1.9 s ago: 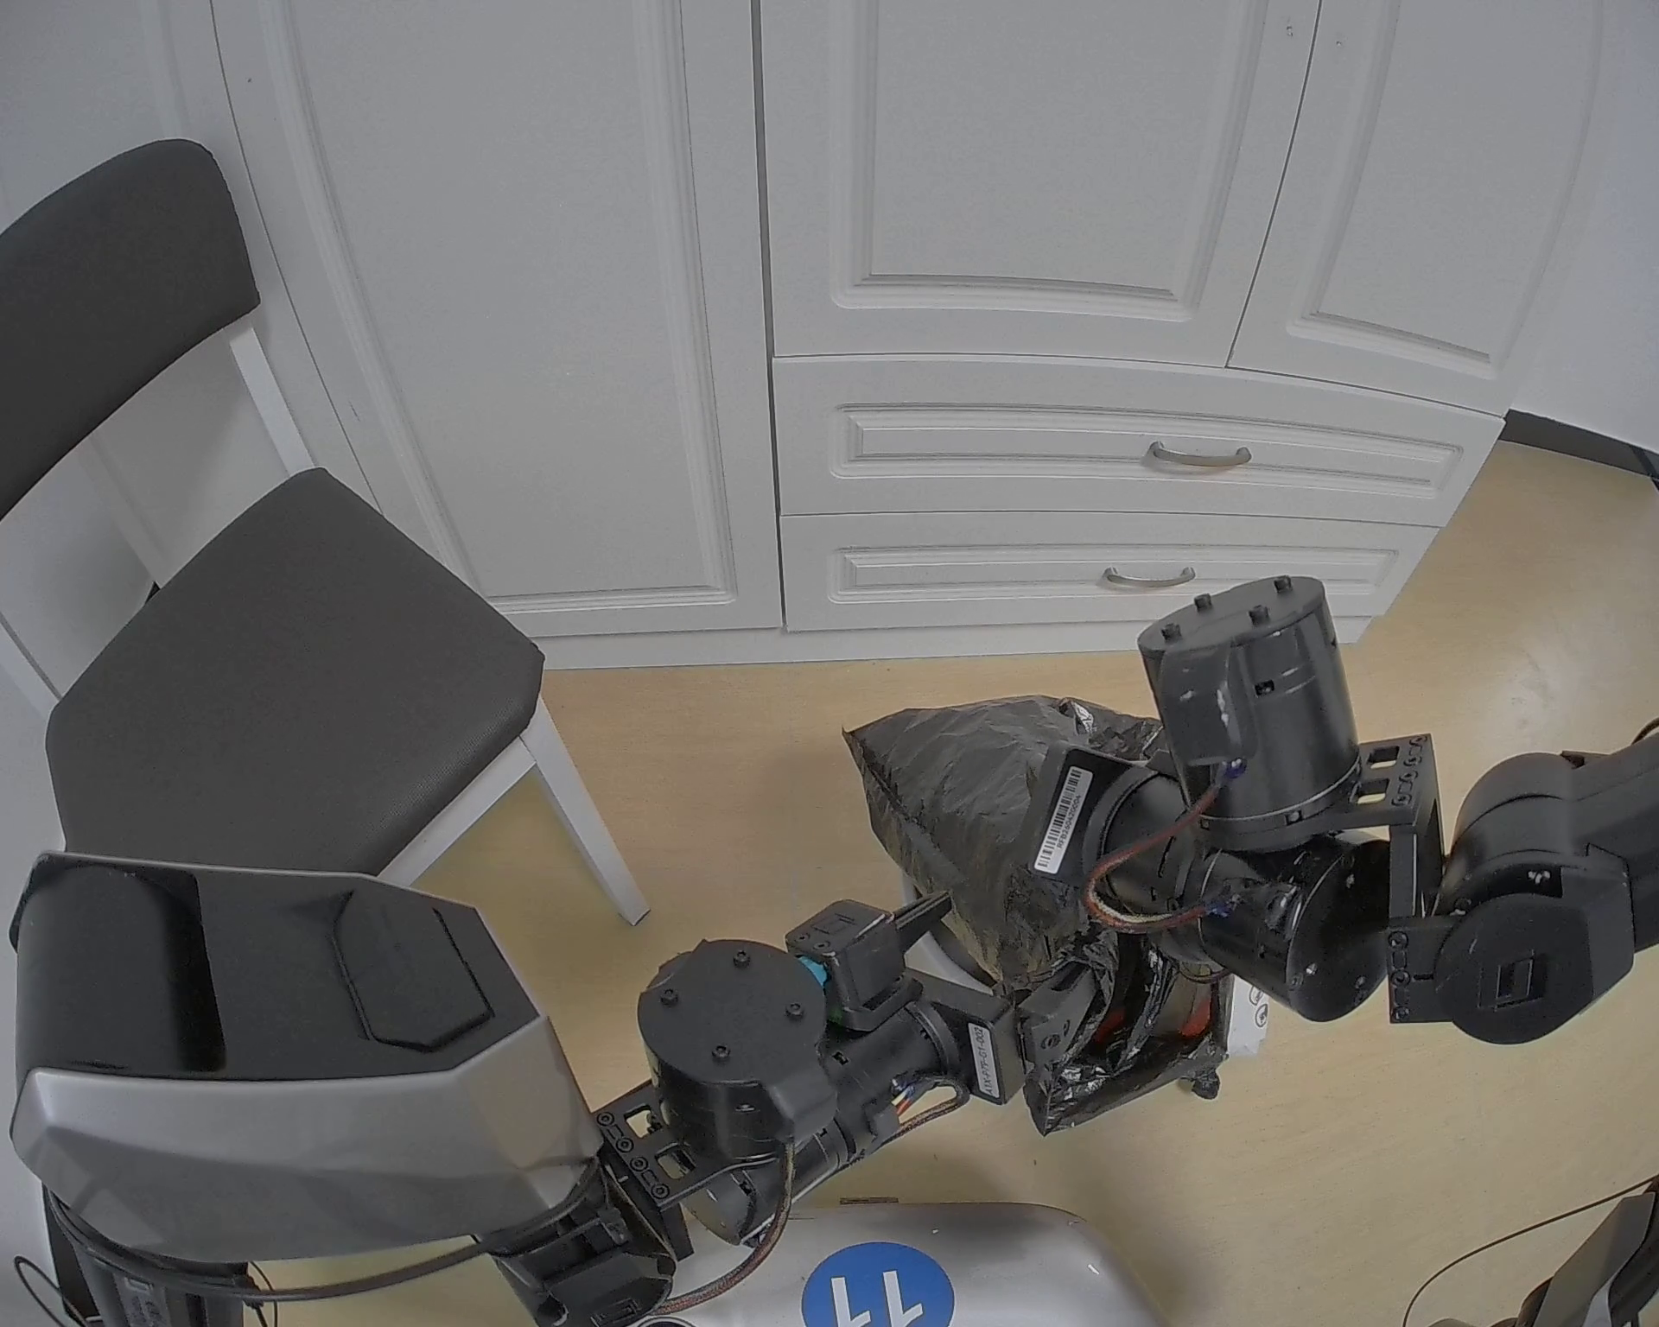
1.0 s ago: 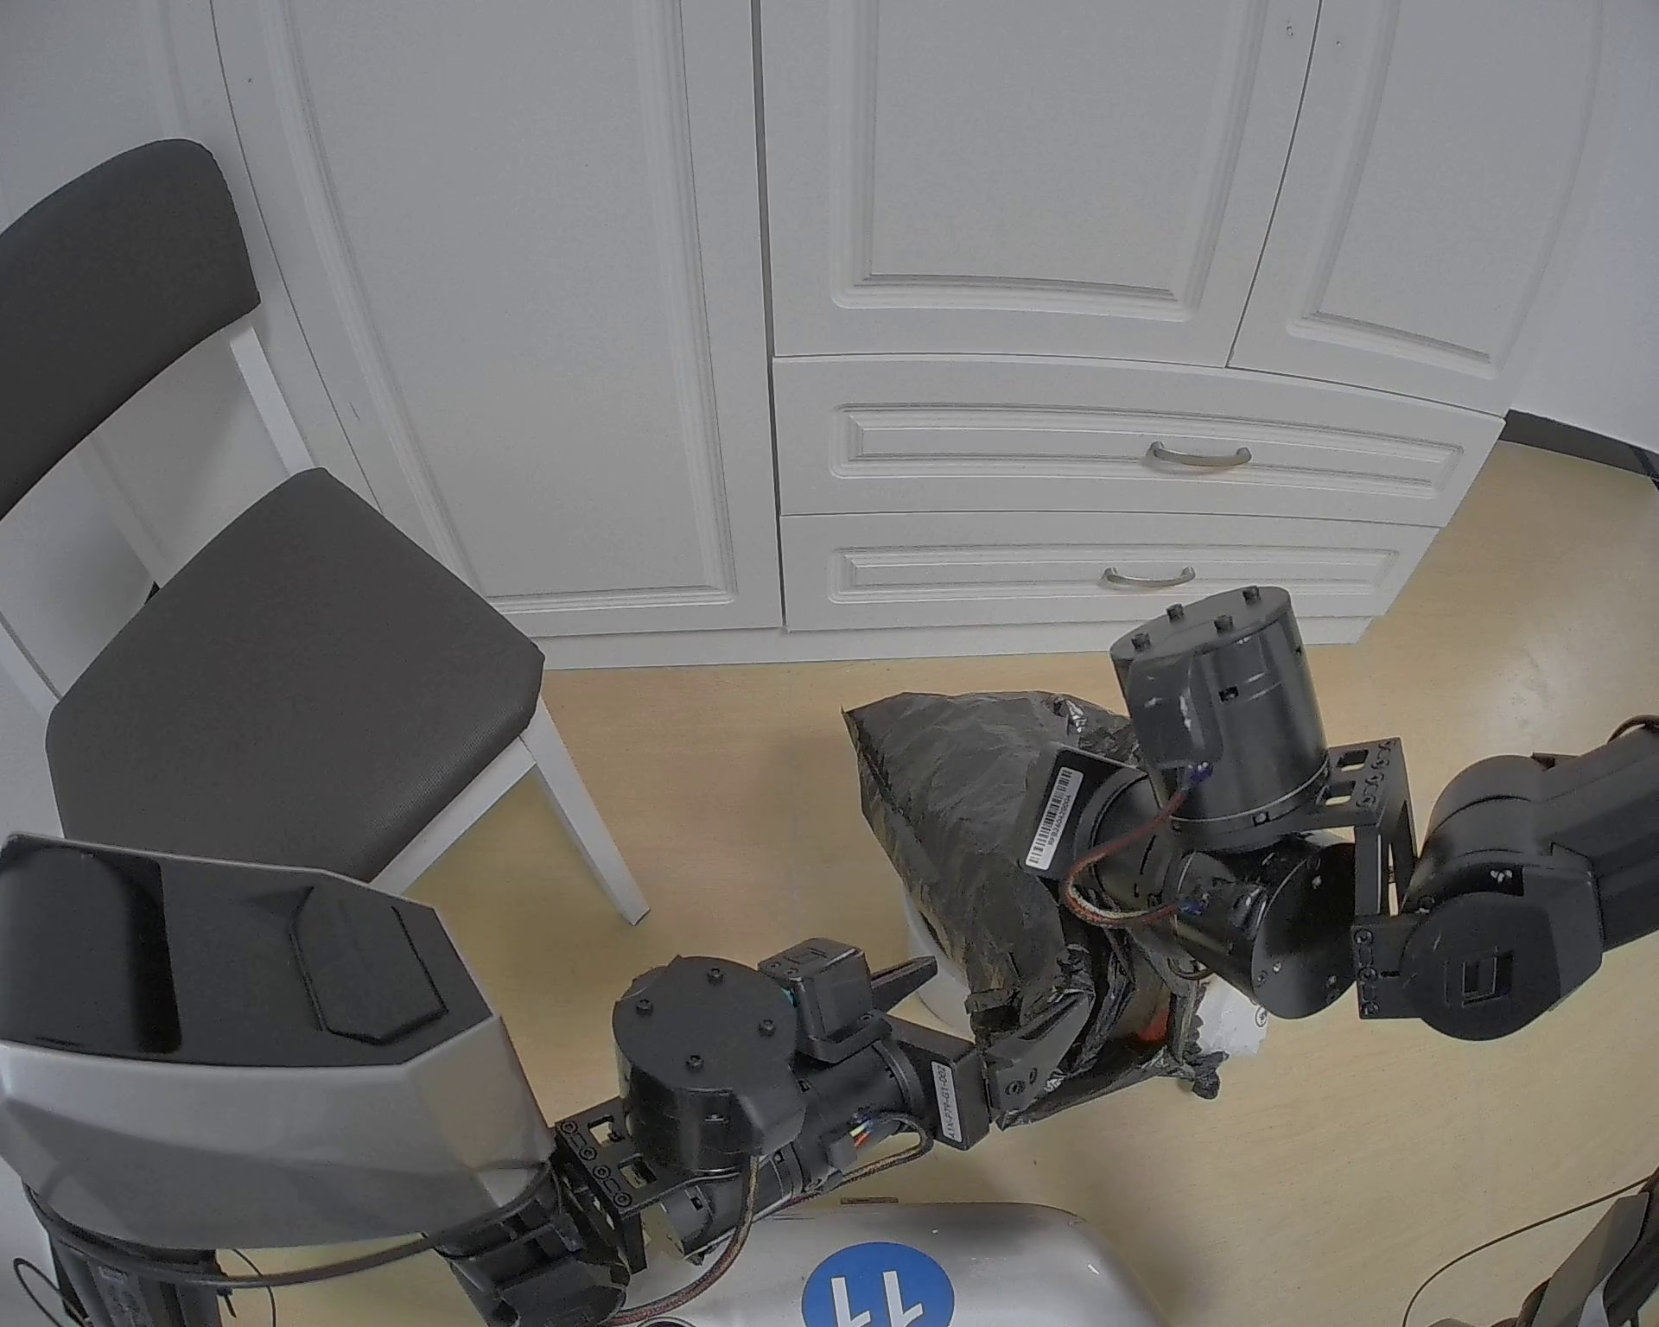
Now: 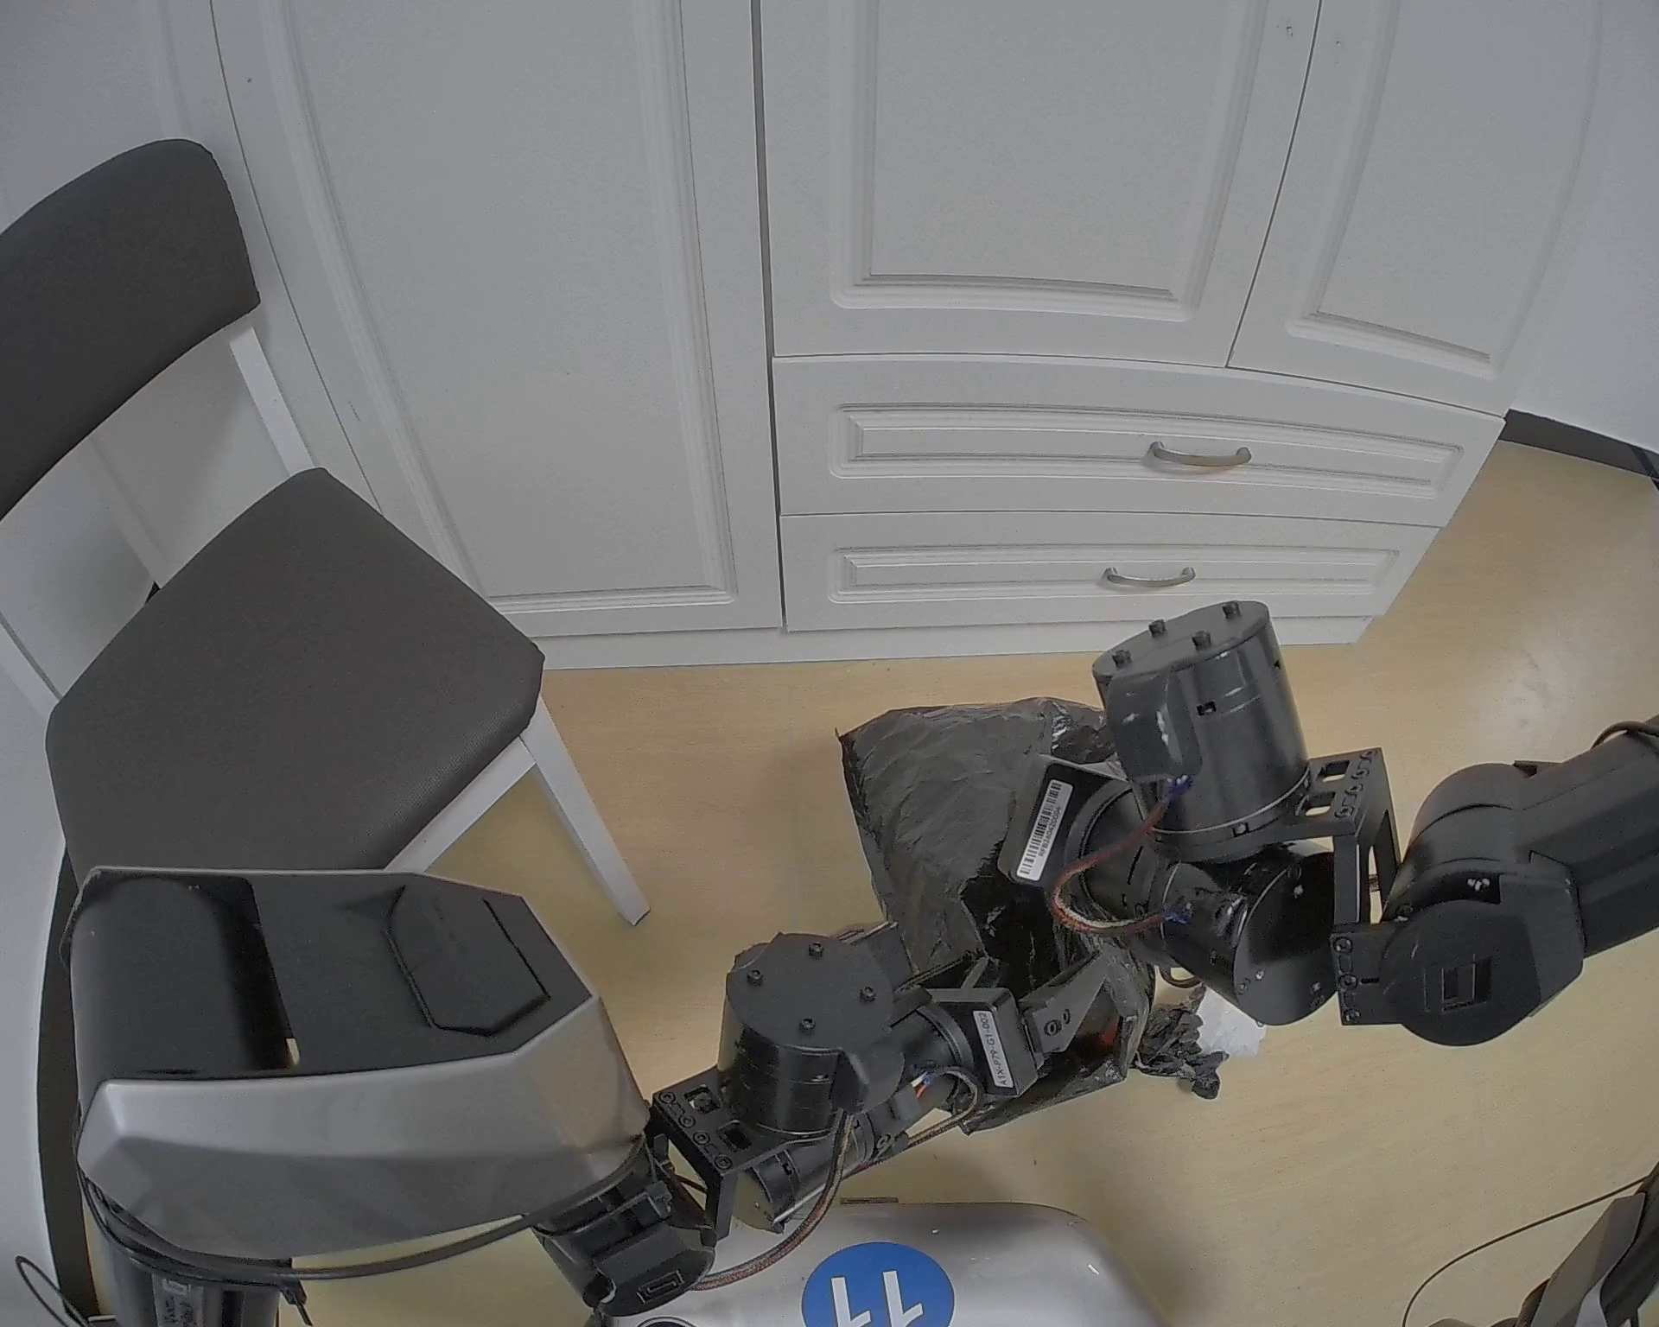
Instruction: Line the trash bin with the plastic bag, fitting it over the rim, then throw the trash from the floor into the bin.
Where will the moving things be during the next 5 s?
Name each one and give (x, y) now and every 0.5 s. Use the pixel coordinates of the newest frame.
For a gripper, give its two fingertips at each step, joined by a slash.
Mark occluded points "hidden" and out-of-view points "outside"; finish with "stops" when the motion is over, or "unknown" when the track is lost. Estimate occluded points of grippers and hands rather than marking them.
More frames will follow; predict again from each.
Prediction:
black plastic bag: (1008, 889) (996, 897) (985, 904) (974, 921) (968, 934) (967, 938) (967, 938) (971, 926) (976, 904) stops
robot's left gripper: (957, 974)/(1093, 967) (975, 954)/(1117, 964) (972, 948)/(1117, 966) (851, 1049)/(990, 1117) (827, 1061)/(966, 1109) (776, 1126)/(910, 1197) (785, 1156)/(907, 1216) (817, 1049)/(947, 1083) (817, 986)/(957, 1019) (849, 999)/(995, 1040) (891, 1061)/(1034, 1112)
robot's right gripper: (1053, 802)/(1062, 804) (1030, 819)/(1038, 822) (996, 831)/(1005, 834) (1028, 811)/(1037, 814) (1041, 800)/(1049, 803) (1041, 806)/(1048, 809) (1036, 818)/(1044, 821) (1036, 817)/(1043, 819) (1031, 816)/(1039, 819) (1027, 806)/(1035, 809) (1025, 797)/(1033, 800)

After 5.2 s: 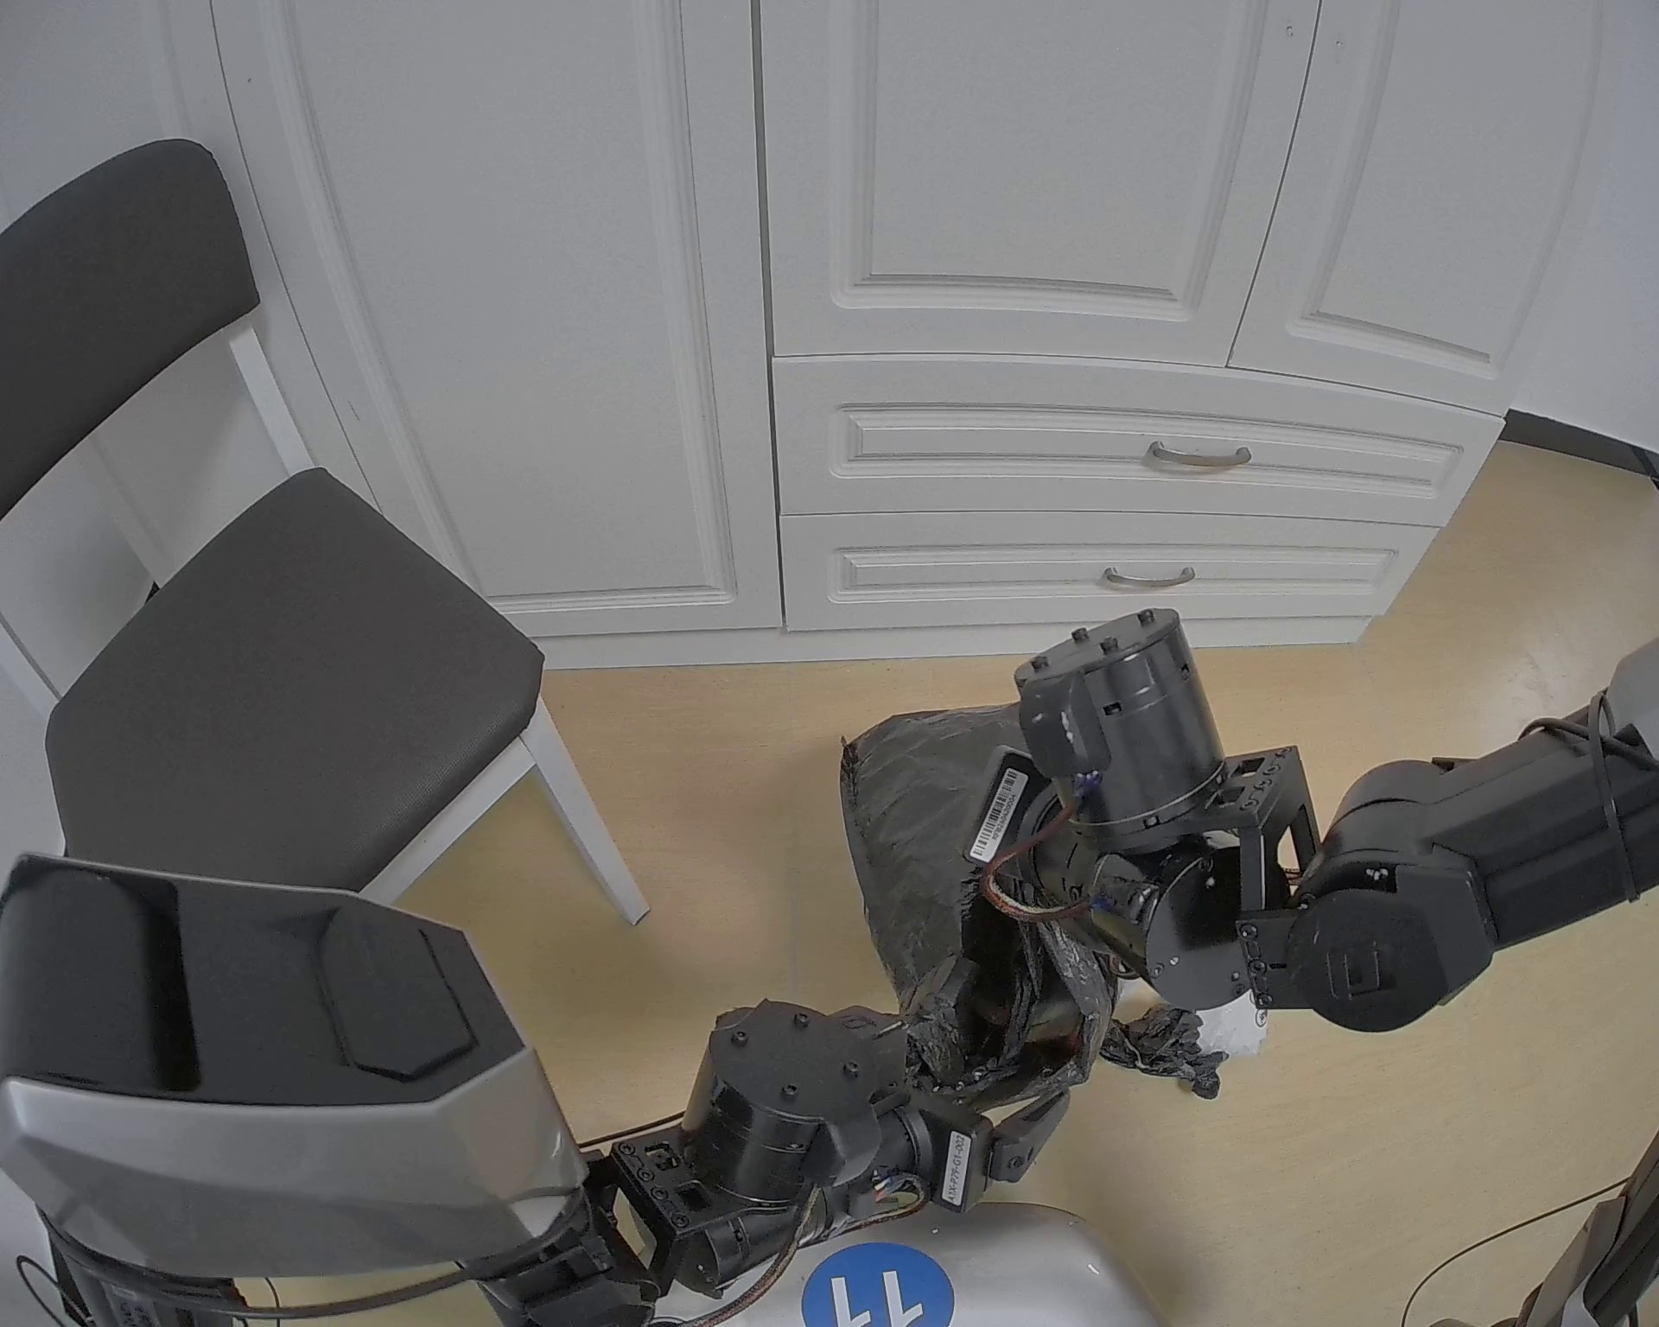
black plastic bag: (985, 894) (980, 897) (981, 896) (989, 892) (1009, 879) (1037, 868) (1037, 868) (1024, 863) (1013, 857) (1011, 824) (998, 780)
robot's left gripper: (914, 1052)/(1055, 1102) (921, 1063)/(1057, 1114) (903, 1015)/(1040, 1062) (933, 1013)/(1072, 1053) (961, 996)/(1103, 1027) (962, 960)/(1104, 975) (961, 955)/(1095, 964) (1018, 960)/(1026, 960) (1012, 956)/(1020, 956) (1008, 910)/(1015, 910) (1004, 867)/(1013, 868)
robot's right gripper: (1023, 797)/(1031, 800) (1012, 804)/(1019, 807) (1013, 803)/(1021, 806) (1009, 804)/(1017, 807) (979, 811)/(986, 815) (961, 813)/(969, 816) (960, 812)/(968, 816) (961, 812)/(976, 818) (928, 764)/(1090, 822) (1045, 721)/(1214, 763) (1275, 699)/(1304, 704)

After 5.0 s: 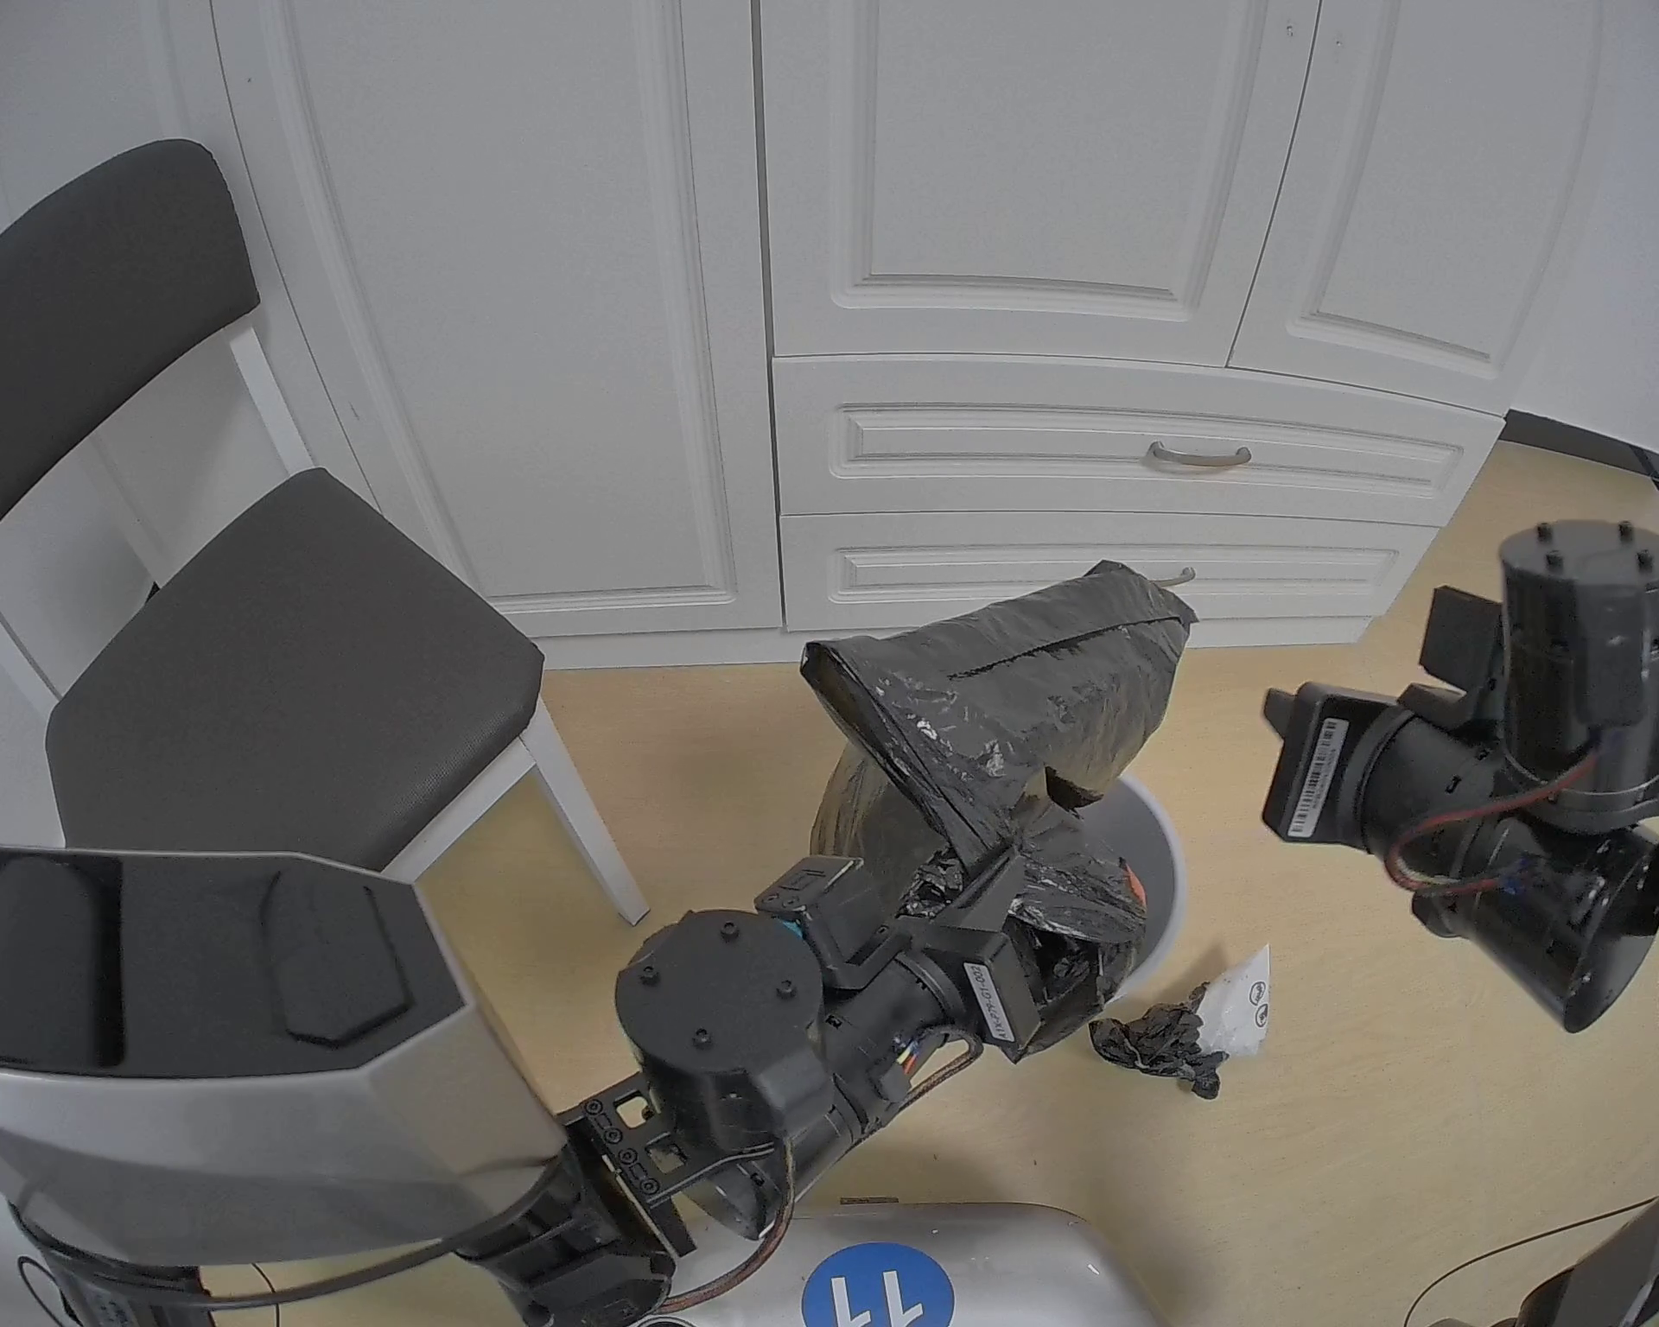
black plastic bag: (998, 780) (1089, 840) (1042, 855) (998, 897) (975, 904) (956, 902) (946, 902) (939, 904) (928, 915) (912, 954) (923, 972)
robot's left gripper: (1004, 867)/(1013, 868) (1086, 954)/(1095, 956) (1001, 915)/(1008, 913) (960, 967)/(967, 967) (913, 983)/(920, 985) (897, 980)/(904, 982) (888, 974)/(895, 976) (890, 982)/(897, 984) (891, 990)/(899, 992) (910, 1015)/(917, 1017) (925, 1039)/(932, 1040)
robot's right gripper: (1275, 699)/(1304, 704) (1421, 675)/(1428, 675) (1441, 685)/(1448, 685) (1420, 741)/(1428, 740) (1366, 757)/(1373, 756) (1302, 777)/(1308, 777) (1225, 772)/(1232, 773) (1166, 764)/(1172, 765) (1103, 827)/(1109, 828) (1035, 874)/(1041, 876) (1022, 879)/(1027, 882)

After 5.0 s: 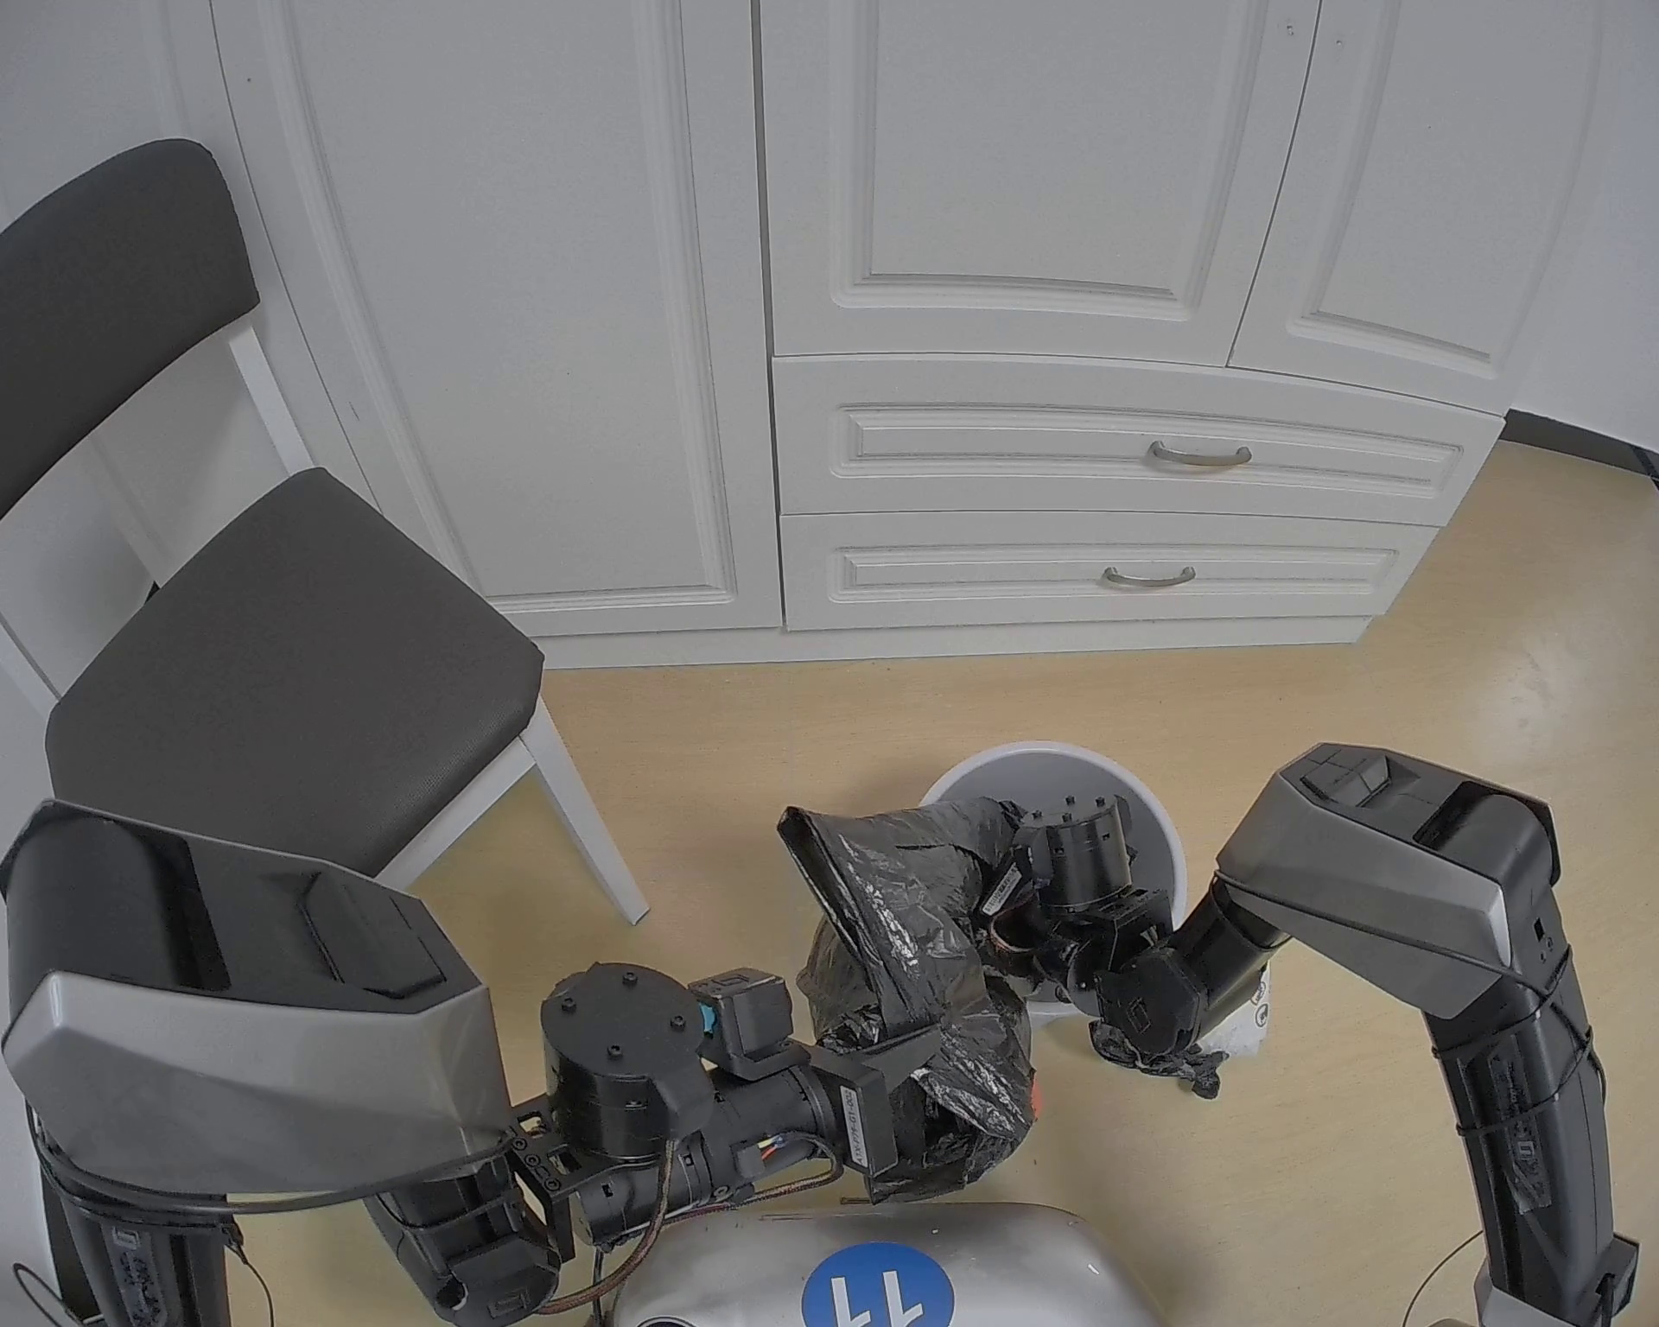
black plastic bag: (923, 972) (937, 970) (970, 961) (1044, 851) (1114, 795) (1122, 787) (1114, 786) (1108, 778) (1114, 769) (1114, 777) (1099, 809)
robot's left gripper: (925, 1039)/(932, 1040) (939, 1023)/(946, 1024) (970, 1009)/(978, 1011) (1090, 806)/(1098, 809) (1174, 765)/(1182, 767) (1206, 726)/(1214, 728) (1173, 739)/(1181, 740) (1157, 718)/(1165, 720) (1163, 707)/(1170, 709) (1175, 711)/(1183, 712) (1151, 749)/(1159, 750)
robot's right gripper: (1022, 879)/(1027, 882) (1076, 837)/(1081, 839) (1159, 759)/(1165, 761) (1325, 745)/(1330, 745) (1382, 741)/(1387, 740) (1381, 748)/(1386, 746) (1303, 843)/(1376, 787) (1280, 971)/(1283, 965) (1116, 1021)/(1120, 1016) (1015, 991)/(1019, 989) (1023, 993)/(1027, 993)

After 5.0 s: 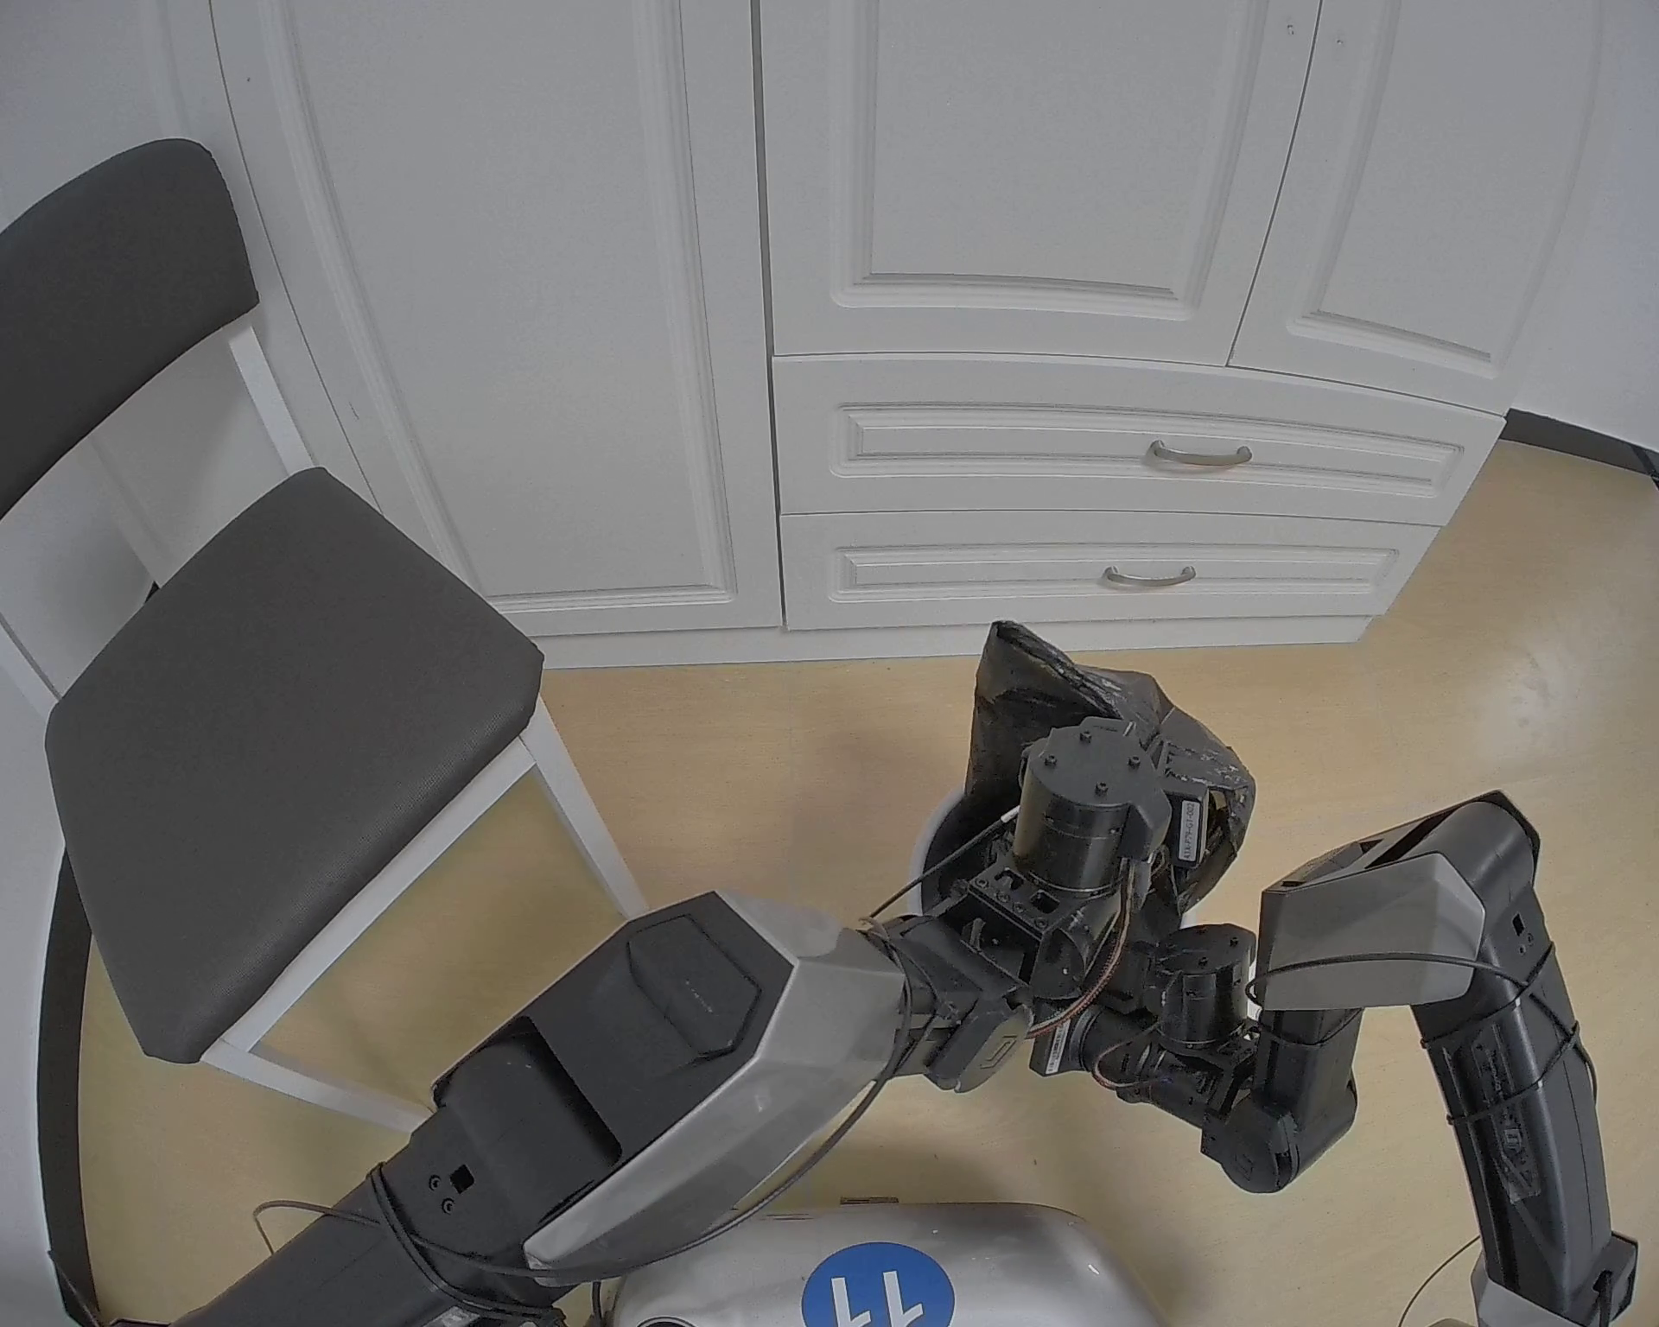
black plastic bag: (1099, 809) (1085, 807) (1073, 808) (1072, 815) (1065, 826) (1039, 847) (1013, 868) (1022, 860) (1029, 853) (1021, 876) (1019, 884)
robot's left gripper: (1151, 749)/(1159, 750) (1112, 772)/(1119, 772) (1121, 724)/(1128, 725) (1128, 732)/(1135, 733) (1114, 765)/(1121, 766) (1091, 798)/(1098, 798) (1032, 842)/(1039, 844) (1051, 825)/(1064, 828) (997, 839)/(1131, 883) (924, 809)/(1071, 858) (832, 818)/(986, 862)
robot's right gripper: (1023, 993)/(1027, 993) (1038, 979)/(1043, 978) (1054, 959)/(1058, 958) (984, 956)/(989, 956) (1018, 903)/(1022, 904) (1068, 882)/(1072, 882) (1256, 762)/(1258, 762) (1260, 752)/(1262, 752) (1296, 697)/(1301, 697) (1179, 787)/(1184, 786) (1098, 810)/(1104, 809)

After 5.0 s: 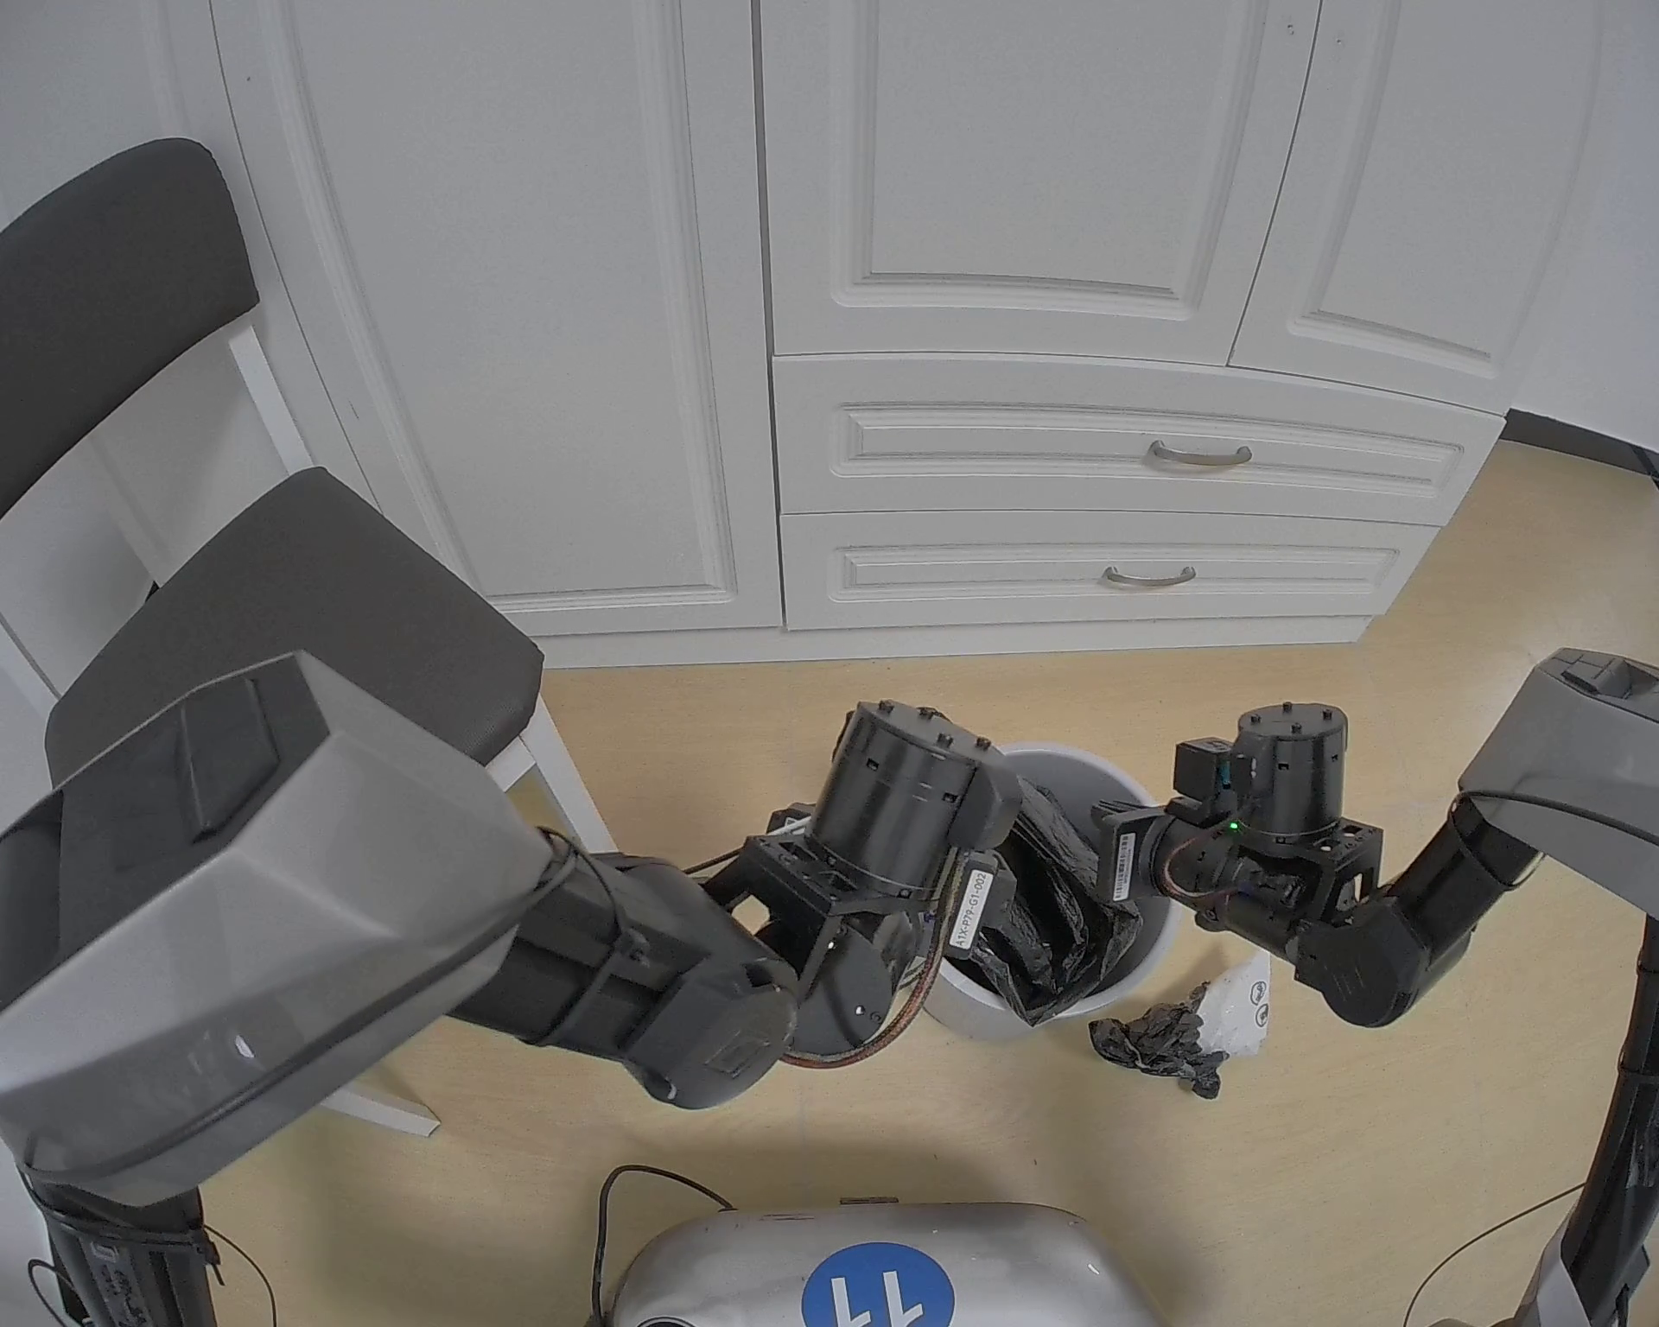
black plastic bag: (1019, 884) (1019, 884) (1019, 884) (1019, 884) (1019, 884) (1040, 884) (1028, 871) (1022, 860) (1024, 853) (1030, 847) (1034, 842)
robot's left gripper: (832, 818)/(986, 862) (750, 812)/(906, 843) (714, 807)/(875, 835) (699, 801)/(864, 828) (696, 800)/(860, 827) (697, 807)/(860, 834) (771, 839)/(924, 881) (777, 840)/(899, 894) (764, 850)/(884, 906) (795, 865)/(916, 925) (834, 821)/(952, 876)
robot's right gripper: (1098, 810)/(1104, 809) (1054, 787)/(1060, 786) (1031, 741)/(1124, 733) (998, 766)/(1107, 753) (985, 792)/(1093, 775) (1032, 795)/(1050, 792) (1070, 737)/(1076, 737) (1095, 709)/(1100, 709) (1103, 700)/(1109, 699) stops

